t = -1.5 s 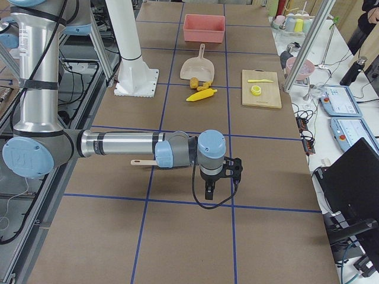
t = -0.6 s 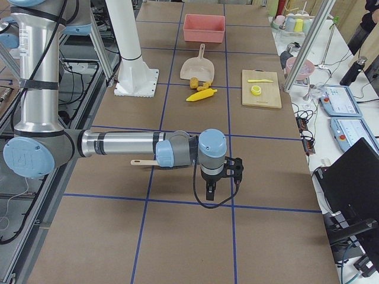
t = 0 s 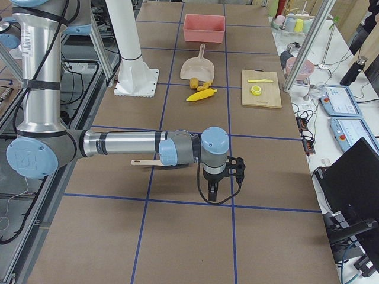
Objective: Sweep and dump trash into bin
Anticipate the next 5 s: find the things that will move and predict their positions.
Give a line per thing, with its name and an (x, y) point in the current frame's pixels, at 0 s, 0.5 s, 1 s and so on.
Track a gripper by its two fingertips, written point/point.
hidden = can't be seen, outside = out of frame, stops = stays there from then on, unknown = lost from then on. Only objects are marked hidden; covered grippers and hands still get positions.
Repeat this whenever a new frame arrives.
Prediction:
robot's left gripper: outside outside (219, 9)/(212, 12) (222, 26)/(211, 28) (218, 34)/(206, 35) (210, 44)/(198, 43) (208, 46)/(196, 45) (209, 47)/(197, 46) (210, 50)/(199, 49) (210, 51)/(199, 50) (208, 53)/(196, 52)
robot's right gripper: (214, 178)/(213, 198) (213, 177)/(213, 197) (208, 163)/(206, 183) (186, 156)/(185, 175) (176, 144)/(177, 161) (170, 141)/(171, 157) (164, 141)/(164, 156) (158, 147)/(158, 163) (154, 151)/(154, 167) (153, 154)/(152, 169) (154, 155)/(154, 170)

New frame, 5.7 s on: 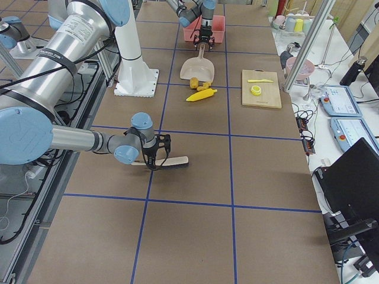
beige hand brush with black bristles: (165, 163) (163, 161) (165, 158) (175, 151) (184, 145) (201, 133) (211, 121) (210, 110) (205, 105) (196, 104) (187, 104)
robot's right gripper: (154, 156)/(154, 169) (153, 162)/(153, 167) (150, 157)/(150, 162) (156, 152)/(156, 156) (170, 145)/(170, 150) (188, 136)/(188, 140) (205, 122)/(207, 126) (203, 107)/(204, 111) (193, 103)/(193, 106) (180, 103)/(180, 106) (178, 104)/(178, 107)

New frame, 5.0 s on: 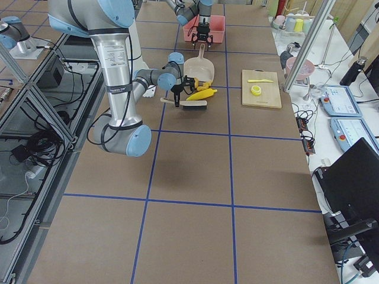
beige hand brush with black bristles: (187, 104) (190, 99) (192, 94) (194, 89) (195, 84) (196, 77) (198, 69) (199, 66) (198, 69) (197, 72) (197, 73)
yellow corn cob: (201, 95) (201, 93) (201, 91) (201, 88) (202, 83) (202, 80) (201, 76) (201, 73) stops
small round yellow-brown potato: (194, 83) (193, 82) (192, 82) (192, 80) (192, 75) (190, 73) (188, 71) stops
knobbly yellow ginger piece: (204, 86) (204, 85) (204, 83) (204, 81) (204, 77) (202, 74) (200, 71) (198, 68) stops
robot's right gripper: (177, 104)/(177, 107) (183, 100)/(183, 103) (185, 95)/(185, 98) (183, 89)/(183, 92) (184, 85)/(184, 88) (187, 77)/(186, 80) (188, 67)/(188, 70) (189, 62)/(189, 65) (192, 64)/(192, 67) (186, 73)/(185, 76) (185, 75)/(185, 78)

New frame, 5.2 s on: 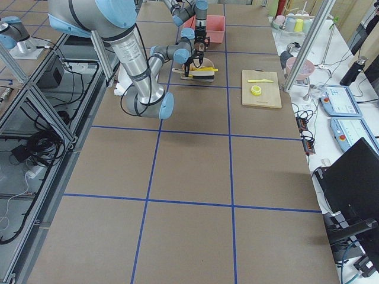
beige hand brush with black bristles: (197, 74) (199, 68) (201, 64) (200, 67) (199, 69) (199, 71) (198, 73) (200, 77) (203, 81) (205, 86) (205, 93)
robot's right gripper: (187, 74)/(186, 77) (189, 66)/(188, 69) (190, 63)/(190, 66) (190, 66)/(190, 69) (190, 69)/(189, 72) (190, 70)/(189, 73) (189, 73)/(189, 76) (189, 78)/(189, 81) (194, 83)/(194, 86) (194, 87)/(194, 90) (194, 92)/(194, 95)

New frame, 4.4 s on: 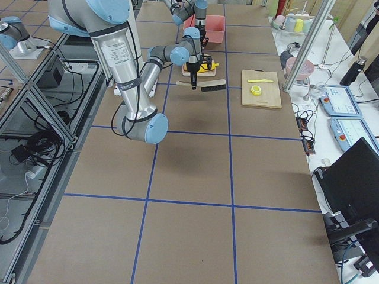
beige hand brush with black bristles: (205, 85) (205, 92) (205, 98) (205, 105) (203, 125) (201, 144) (200, 155) (199, 162) (197, 160) (194, 157) (188, 156)
beige dustpan: (199, 63) (199, 63) (199, 63) (199, 62) (201, 55) (203, 48) (202, 32) (200, 15) (194, 12) (187, 10) (189, 9)
yellow corn cob: (204, 67) (204, 67) (204, 66) (204, 66) (206, 58) (207, 50) (206, 33) (205, 15) (198, 14) (192, 12) (194, 11)
small round yellow-brown potato: (187, 67) hidden hidden hidden hidden (191, 50) (191, 36) (190, 18) (184, 16) (179, 14) (181, 13)
knobbly yellow ginger piece: (198, 64) hidden hidden hidden hidden (199, 49) (198, 33) (197, 16) (191, 14) (185, 11) (187, 10)
robot's left gripper: (200, 53)/(195, 53) (200, 53)/(196, 53) (200, 53)/(196, 53) (200, 53)/(196, 53) (200, 52)/(196, 52) (200, 43)/(196, 43) (197, 25)/(193, 26) (190, 10)/(186, 11) (182, 6)/(178, 7) (178, 3)/(175, 4) (183, 0)/(179, 1)
robot's right gripper: (194, 87)/(194, 90) (194, 91)/(194, 94) (194, 97)/(194, 100) (192, 108)/(192, 111) (189, 131)/(191, 134) (188, 148)/(188, 152) (188, 162)/(189, 166) (187, 163)/(188, 167) (186, 160)/(186, 164) (182, 155)/(182, 159) (173, 152)/(172, 156)

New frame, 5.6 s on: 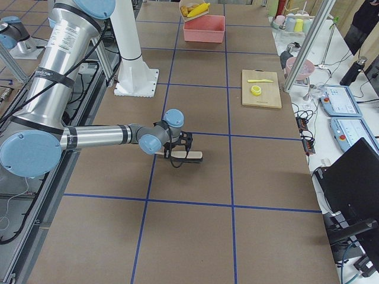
beige dustpan: (194, 8) (196, 6) (197, 5) (198, 5) (201, 4) (203, 6) (204, 12) (204, 18) (203, 29) (201, 45) (199, 60)
yellow corn cob: (198, 10) (205, 27) hidden hidden hidden (205, 31) hidden hidden hidden hidden hidden
small round yellow-brown potato: (184, 11) (188, 12) (189, 12) (190, 14) (192, 21) (192, 26) hidden hidden hidden hidden (192, 26)
robot's left gripper: outside outside outside outside outside outside outside (208, 4)/(204, 5) (206, 20)/(201, 20) (204, 38)/(199, 37) (205, 51)/(201, 50)
robot's right gripper: (167, 151)/(167, 157) (169, 144)/(167, 159) (178, 143)/(176, 158) (192, 140)/(189, 156) (206, 146)/(199, 163) (212, 154)/(202, 171) (210, 158)/(198, 174) (208, 159)/(197, 176) (204, 163)/(197, 182) (199, 166)/(195, 185) (192, 167)/(191, 186)

